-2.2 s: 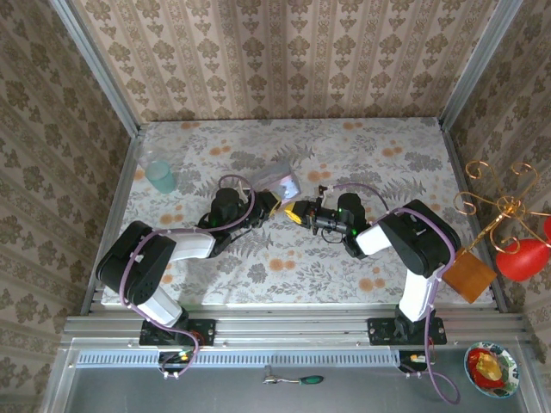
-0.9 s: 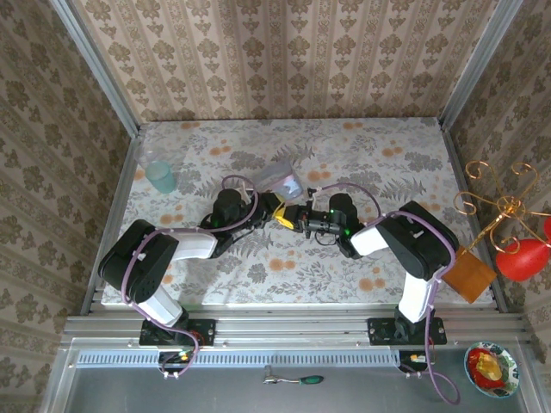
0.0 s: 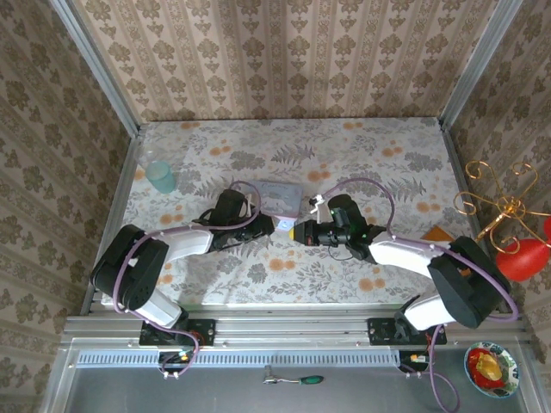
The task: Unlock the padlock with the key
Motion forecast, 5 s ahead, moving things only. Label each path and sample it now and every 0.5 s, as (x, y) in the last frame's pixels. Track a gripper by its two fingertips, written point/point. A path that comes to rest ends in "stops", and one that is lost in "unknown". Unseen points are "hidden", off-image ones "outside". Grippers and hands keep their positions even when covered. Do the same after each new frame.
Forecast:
robot's left gripper: (272, 227)/(274, 226) (254, 241)/(264, 239) (268, 233)/(278, 236) (279, 237)/(283, 238) (270, 217)/(270, 217) (273, 198)/(273, 197) (276, 194)/(276, 194) (276, 194)/(276, 194) (276, 194)/(276, 194) (254, 203)/(262, 201) (248, 237)/(260, 238)
robot's right gripper: (291, 233)/(292, 233) (286, 249)/(287, 249) (280, 252)/(280, 252) (277, 251)/(277, 250) (276, 227)/(284, 220) (277, 209)/(284, 205) (277, 208)/(279, 208) (278, 206)/(279, 206) (279, 206)/(279, 206) (287, 213)/(288, 213) (282, 242)/(282, 242)

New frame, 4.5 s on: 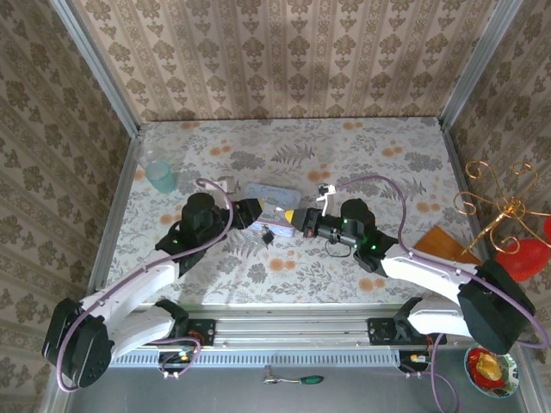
light blue tin box: (271, 209) (271, 209) (270, 206) (270, 203) (271, 202) (272, 201) (272, 198) stops
small silver key: (269, 245) (269, 245) (271, 244) (272, 242) (275, 237) (279, 229) (280, 225) stops
robot's left gripper: (253, 203)/(262, 202) (248, 237)/(260, 238) (255, 235)/(267, 237) (262, 226)/(274, 227) (271, 224)/(273, 224) (275, 221)/(277, 220) (275, 218)/(276, 216) (275, 215)/(275, 213) stops
robot's right gripper: (287, 214)/(288, 214) (281, 242)/(282, 242) (289, 224)/(289, 224) (293, 224)/(293, 224) (294, 233)/(295, 233) (287, 231)/(288, 231) (288, 226)/(289, 227) stops

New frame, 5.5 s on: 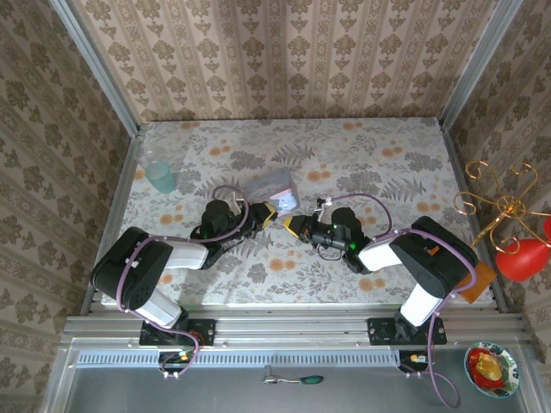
light blue tin box: (271, 194) (271, 193) (272, 192) (277, 189) (280, 187) (280, 188) (279, 188) (275, 188) (277, 186) (282, 186) (283, 195)
small silver key: (280, 219) (279, 219) (281, 216) (284, 212) (287, 211) (287, 211) (287, 211) (284, 210) (287, 208) hidden hidden
robot's left gripper: (274, 211)/(275, 210) (275, 211)/(275, 209) (276, 209)/(277, 208) (281, 206)/(281, 204) (283, 205)/(284, 203) (284, 208)/(285, 206) (284, 207)/(285, 205) (282, 205)/(283, 203) (284, 203)/(284, 202) (286, 203)/(287, 201) (284, 214)/(285, 213)
robot's right gripper: (285, 223)/(285, 224) (283, 223)/(283, 223) (283, 221)/(284, 222) (288, 217)/(288, 217) (291, 215)/(291, 215) (292, 215)/(292, 215) (290, 215)/(290, 215) (288, 214)/(288, 214) (290, 212)/(290, 213) (288, 209)/(288, 210) (290, 217)/(298, 219)

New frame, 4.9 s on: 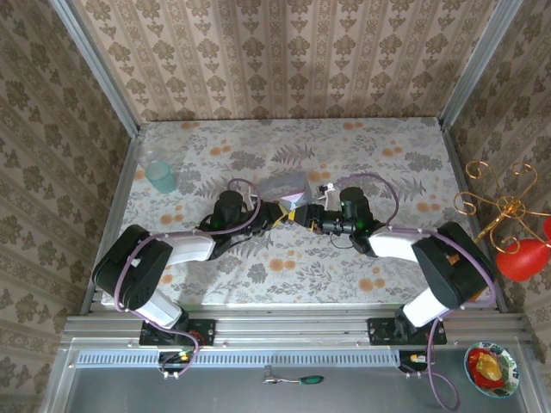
light blue tin box: (284, 194) (279, 201) stops
small silver key: hidden (283, 228) hidden hidden hidden hidden hidden (277, 249) (275, 246) hidden hidden
robot's left gripper: (285, 213)/(286, 211) (280, 221)/(281, 220) (277, 224)/(279, 223) (278, 226)/(279, 225) (280, 227)/(281, 225) (277, 232)/(279, 231) (260, 226)/(268, 221) (239, 204)/(251, 200) (241, 206)/(253, 203) stops
robot's right gripper: (290, 216)/(296, 219) (287, 240)/(297, 232) (282, 245)/(292, 232) (282, 238)/(290, 229) (282, 237)/(284, 235) (280, 244)/(281, 243) (283, 249)/(284, 249) (283, 244)/(291, 241) (278, 242)/(286, 240) (271, 238)/(281, 236) (275, 238)/(283, 236)

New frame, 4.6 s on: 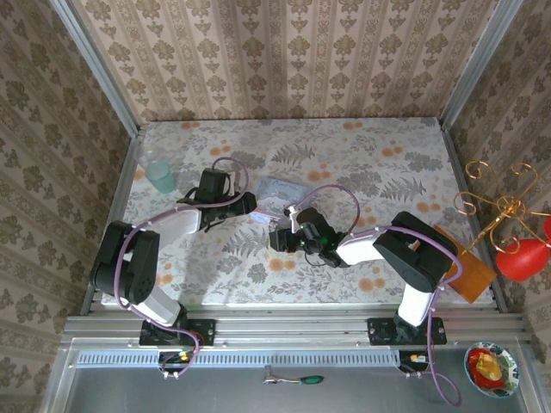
light blue tin box: (281, 204) (280, 204) (280, 204) (278, 203) (274, 201) (272, 202) (270, 199) (271, 190) (269, 178) (261, 170) (259, 170)
small black padlock: (274, 232) (275, 232) (276, 232) (284, 228) (289, 222) (290, 220) (293, 217) (296, 216) (298, 217) (296, 242) (301, 252)
robot's left gripper: (244, 205)/(254, 203) (243, 206)/(253, 204) (243, 206)/(253, 204) (248, 213)/(258, 211) (250, 220)/(260, 218) (255, 223)/(265, 221) (258, 225)/(268, 223) (256, 222)/(266, 219) (246, 196)/(257, 194) (214, 193)/(229, 191) (192, 221)/(210, 218)
robot's right gripper: (271, 237)/(281, 235) (275, 238)/(283, 236) (278, 237)/(280, 236) (285, 235)/(287, 234) (290, 228)/(292, 228) (290, 225)/(292, 226) (293, 215)/(296, 216) (301, 215)/(303, 215) (298, 224)/(300, 224) (299, 251)/(301, 250) (303, 260)/(306, 259)

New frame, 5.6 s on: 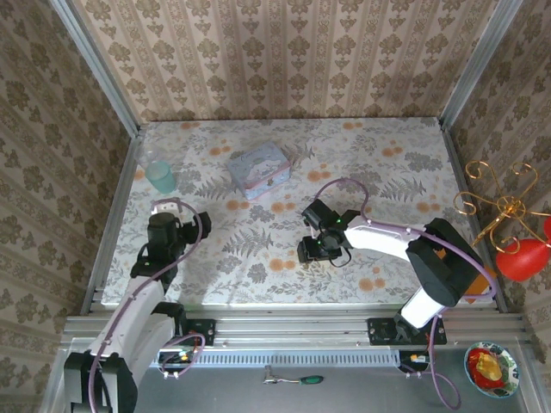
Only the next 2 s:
robot's left gripper: (176, 221)/(202, 214) (157, 224)/(186, 211) (150, 209)/(181, 202) (159, 203)/(188, 200) (158, 199)/(188, 196)
robot's right gripper: (304, 257)/(318, 256) (312, 229)/(342, 219) (350, 215)/(380, 205) (350, 203)/(380, 193) (358, 195)/(386, 189)

